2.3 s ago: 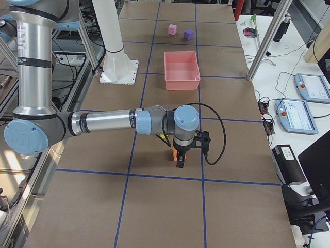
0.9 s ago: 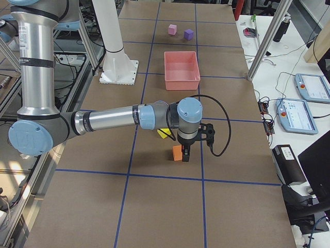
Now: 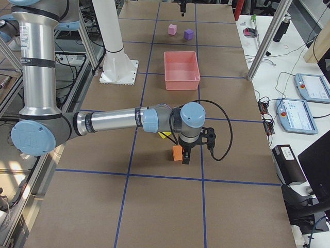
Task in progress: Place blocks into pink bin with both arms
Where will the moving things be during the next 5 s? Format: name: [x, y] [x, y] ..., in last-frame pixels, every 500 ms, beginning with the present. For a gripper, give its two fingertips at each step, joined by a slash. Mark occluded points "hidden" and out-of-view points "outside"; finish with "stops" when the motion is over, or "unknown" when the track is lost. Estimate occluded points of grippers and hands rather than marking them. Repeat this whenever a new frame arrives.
pink block: [172, 29] [172, 29] [172, 29] [172, 29] [172, 29] [172, 29] [173, 27] [177, 23] [181, 19] stops
robot's left gripper: [184, 13]/[183, 16] [180, 19]/[178, 23] [177, 23]/[175, 27] [175, 25]/[173, 29] [173, 27]/[171, 31] [172, 27]/[169, 31] [171, 24]/[170, 27] [174, 17]/[173, 19] [178, 15]/[177, 18] [180, 17]/[181, 19] [178, 20]/[179, 23]
robot's right gripper: [185, 143]/[185, 161] [185, 142]/[185, 160] [185, 143]/[185, 160] [185, 143]/[185, 161] [185, 144]/[184, 162] [186, 143]/[185, 161] [189, 138]/[189, 156] [193, 119]/[196, 135] [185, 108]/[192, 120] [172, 111]/[181, 123] [168, 118]/[176, 128]

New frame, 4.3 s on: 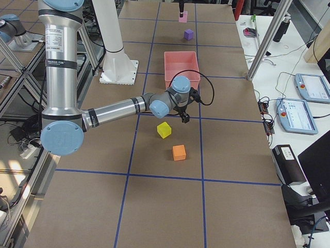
pink block: [183, 17] [182, 18] [182, 20] [181, 22] [180, 22] [180, 23] [179, 29] [176, 46] [176, 59] [175, 72] [175, 81]
yellow block: [164, 130] [164, 130] [164, 130] [164, 130] [164, 130] [166, 128] [169, 126] [176, 120] [180, 103] [185, 87] [186, 73]
robot's left gripper: [180, 16]/[181, 18] [179, 19]/[179, 21] [178, 21]/[179, 23] [178, 21]/[179, 23] [178, 21]/[178, 24] [178, 21]/[179, 24] [174, 30]/[175, 32] [175, 45]/[176, 48] [178, 46]/[180, 52] [182, 34]/[182, 39] [188, 21]/[187, 27]
robot's right gripper: [176, 110]/[184, 121] [169, 116]/[177, 127] [165, 118]/[173, 129] [164, 121]/[171, 132] [162, 124]/[169, 135] [163, 125]/[168, 133] [168, 121]/[172, 129] [176, 118]/[179, 127] [181, 111]/[184, 121] [189, 84]/[192, 93] [185, 63]/[185, 71]

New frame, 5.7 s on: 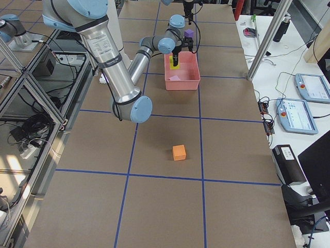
purple block: [189, 35] [189, 35] [189, 35] [189, 35] [189, 35] [189, 35] hidden hidden hidden hidden [196, 20]
yellow block: [174, 63] [175, 61] [177, 60] [178, 59] [179, 60] [179, 61] [180, 64] [180, 66] stops
robot's left gripper: [186, 19]/[189, 25] [189, 21]/[194, 27] [190, 23]/[195, 29] [191, 24]/[196, 30] [190, 24]/[195, 30] [188, 26]/[194, 32] [187, 28]/[193, 34] [186, 31]/[191, 36] [186, 31]/[190, 35] [189, 22]/[192, 25] [193, 18]/[196, 22]
robot's right gripper: [174, 59]/[175, 66] [172, 59]/[173, 65] [176, 56]/[177, 62] [179, 56]/[180, 62] [179, 57]/[180, 63] [179, 55]/[180, 64] [179, 55]/[181, 64] [179, 55]/[181, 64] [183, 58]/[185, 68] [194, 77]/[198, 88] [190, 114]/[196, 126]

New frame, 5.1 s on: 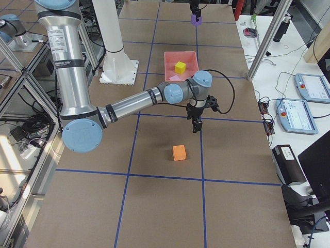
purple block: [196, 20] [191, 30] [188, 37] [186, 39] [184, 41] [182, 46] [179, 52] [177, 57] hidden hidden hidden
orange block: [179, 152] [179, 152] [179, 152] [179, 152] [179, 152] [179, 153] [179, 153] [179, 153] [185, 135] [192, 109] [200, 84]
robot's left gripper: [194, 18]/[197, 22] [189, 28]/[192, 32] [186, 35]/[189, 38] [184, 37]/[187, 40] [182, 39]/[186, 42] [180, 43]/[183, 46] [179, 46]/[182, 50] [179, 44]/[184, 50] [180, 43]/[185, 49] [185, 32]/[188, 38] [189, 17]/[189, 24]
robot's right gripper: [189, 119]/[194, 131] [190, 136]/[196, 149] [189, 142]/[193, 156] [184, 144]/[188, 158] [181, 141]/[186, 155] [180, 143]/[184, 157] [178, 146]/[182, 159] [176, 147]/[179, 160] [182, 145]/[185, 153] [196, 108]/[199, 116] [192, 69]/[192, 75]

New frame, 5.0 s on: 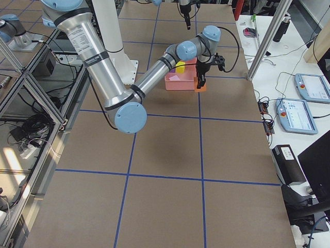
orange block: [200, 84] [186, 73] [174, 63] [173, 67] [172, 72] stops
robot's left gripper: [188, 18]/[189, 25] [191, 10]/[191, 17] [191, 10]/[191, 16] [191, 9]/[191, 16] [193, 1]/[192, 8] outside outside outside outside stops
robot's right gripper: [193, 69]/[193, 76] [179, 59]/[178, 65] [173, 60]/[172, 65] [174, 58]/[173, 67] [187, 70]/[188, 80] [193, 101]/[197, 113] [191, 136]/[194, 152] [190, 161]/[193, 179] [190, 160]/[192, 178] [189, 160]/[190, 179] [186, 155]/[187, 174]

